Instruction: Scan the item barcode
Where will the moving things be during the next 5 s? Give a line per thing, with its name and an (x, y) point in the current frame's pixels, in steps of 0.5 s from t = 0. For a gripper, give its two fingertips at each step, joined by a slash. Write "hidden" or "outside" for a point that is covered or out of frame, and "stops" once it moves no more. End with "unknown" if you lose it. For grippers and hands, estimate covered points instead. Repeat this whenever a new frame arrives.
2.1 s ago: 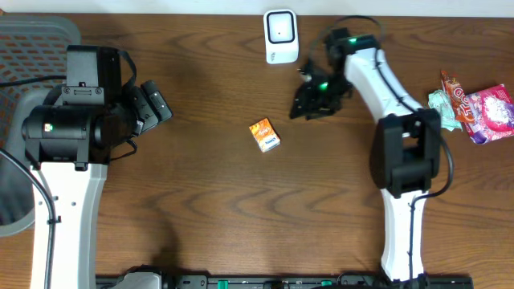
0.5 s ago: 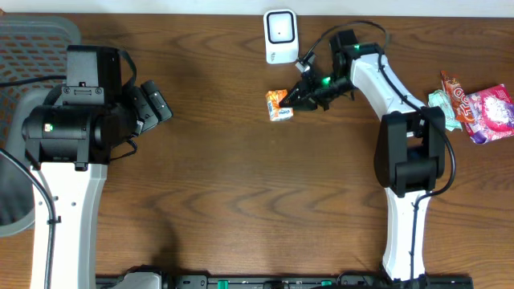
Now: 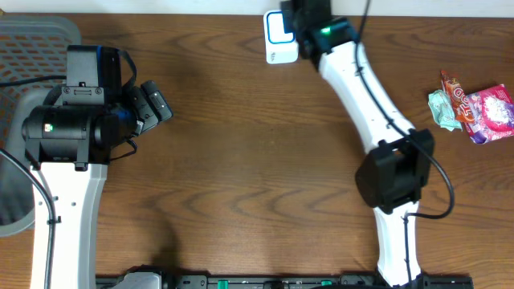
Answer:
right gripper: (284, 14)/(292, 21) (271, 19)/(281, 19) (357, 49)/(368, 51) (444, 79)/(455, 83) (435, 82)/(443, 72) (446, 63)/(459, 66) (412, 150)/(425, 150) (388, 218)/(401, 216) (380, 208)/(399, 213) (368, 173)/(401, 183) (362, 167)/(407, 160)

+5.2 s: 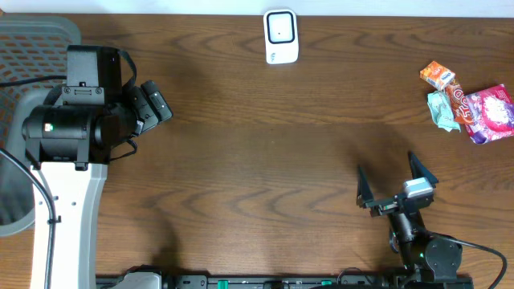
left gripper: (153, 120)/(167, 114) (153, 120)/(167, 114) (153, 121)/(167, 115) (153, 122)/(168, 115) (160, 148)/(174, 142) (154, 178)/(174, 171) (133, 176)/(169, 167) (133, 161)/(178, 160) (139, 160)/(184, 162) stops

